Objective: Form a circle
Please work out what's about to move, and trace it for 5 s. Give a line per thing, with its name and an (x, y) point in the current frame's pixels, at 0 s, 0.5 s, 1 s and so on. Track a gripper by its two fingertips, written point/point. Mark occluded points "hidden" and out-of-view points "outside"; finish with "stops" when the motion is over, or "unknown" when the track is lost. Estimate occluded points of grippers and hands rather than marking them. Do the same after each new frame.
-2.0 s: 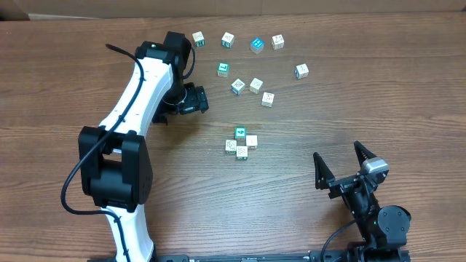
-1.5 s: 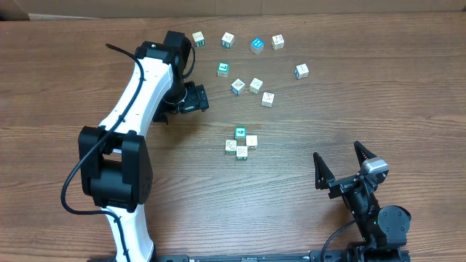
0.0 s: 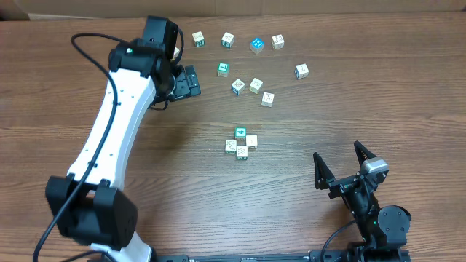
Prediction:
robot's left gripper: (155, 101)/(191, 90) (156, 110)/(191, 100) (156, 119)/(191, 110) (162, 120)/(196, 117) (184, 114)/(214, 126) (184, 111)/(215, 125) (183, 122)/(213, 138) (180, 129)/(211, 144) (175, 144)/(206, 159) (167, 155)/(199, 168) (154, 155)/(190, 166)

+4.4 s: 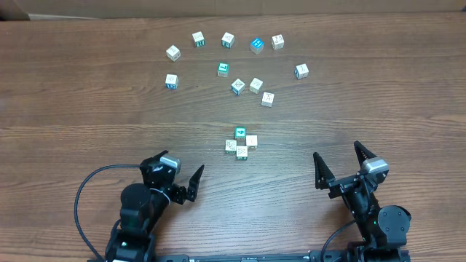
robot's left gripper: (168, 154)/(200, 167) (157, 157)/(192, 168) (143, 151)/(181, 159) stops

